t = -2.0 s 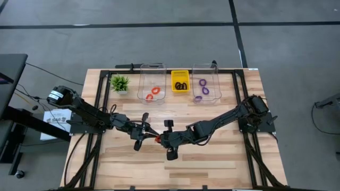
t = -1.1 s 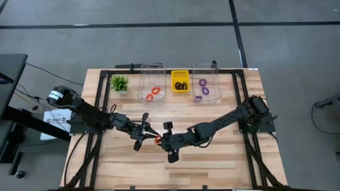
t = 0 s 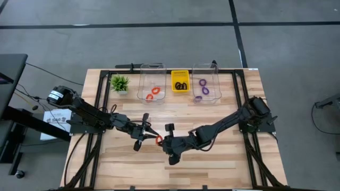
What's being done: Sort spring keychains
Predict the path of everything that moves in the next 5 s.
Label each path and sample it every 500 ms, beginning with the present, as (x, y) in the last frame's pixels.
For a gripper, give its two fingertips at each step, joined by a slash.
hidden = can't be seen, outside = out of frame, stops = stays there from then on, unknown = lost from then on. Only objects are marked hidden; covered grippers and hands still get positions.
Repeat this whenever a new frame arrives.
orange spring keychain: (159, 140) (161, 141) (161, 136) (162, 134) (162, 133) (162, 132) (159, 111) (152, 89) (153, 81) (158, 87) (160, 91)
robot's left gripper: (159, 135)/(158, 137) (159, 135)/(159, 137) (158, 139)/(157, 141) (159, 136)/(158, 138) (159, 136)/(159, 137) (159, 135)/(159, 135) (160, 118)/(160, 118) (151, 90)/(151, 90) (154, 84)/(154, 84) (152, 81)/(154, 82) (154, 83)/(156, 86)
robot's right gripper: (158, 144)/(158, 144) (160, 144)/(160, 144) (160, 139)/(160, 139) (160, 137)/(160, 137) (160, 137)/(160, 136) (161, 140)/(161, 135) (166, 135)/(166, 131) (167, 133)/(168, 131) (167, 133)/(168, 131) (167, 134)/(168, 131) (176, 132)/(177, 130)

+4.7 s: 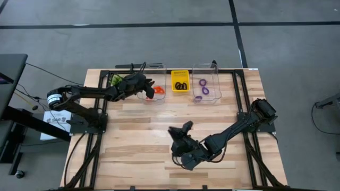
robot's left gripper: (152, 80)/(154, 82) (153, 95)/(154, 98) (139, 107)/(139, 111) (137, 101)/(138, 104) (140, 108)/(140, 110) (140, 103)/(140, 105) (139, 102)/(139, 104) stops
robot's right gripper: (168, 131)/(169, 129) (178, 134)/(179, 132) (186, 134)/(186, 131) (193, 131)/(192, 128) (208, 120)/(207, 118) (213, 119)/(212, 116) (212, 116)/(212, 113) stops

